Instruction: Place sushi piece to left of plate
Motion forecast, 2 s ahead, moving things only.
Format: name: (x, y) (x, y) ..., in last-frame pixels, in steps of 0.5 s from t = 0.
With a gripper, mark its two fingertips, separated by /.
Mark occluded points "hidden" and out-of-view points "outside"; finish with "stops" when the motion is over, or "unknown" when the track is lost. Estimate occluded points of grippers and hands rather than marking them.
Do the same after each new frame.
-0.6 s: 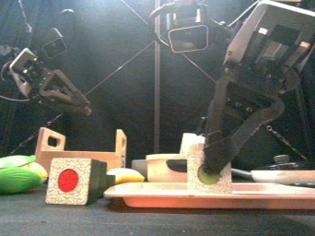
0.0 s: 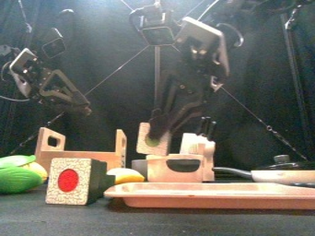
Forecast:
sushi piece with green center: (154, 139) (130, 146) (125, 157) (119, 168) (115, 176)
right gripper: (152, 138)/(156, 138) (129, 146)/(135, 146) (123, 155)/(130, 154) (116, 164)/(124, 163) (111, 171)/(120, 169)

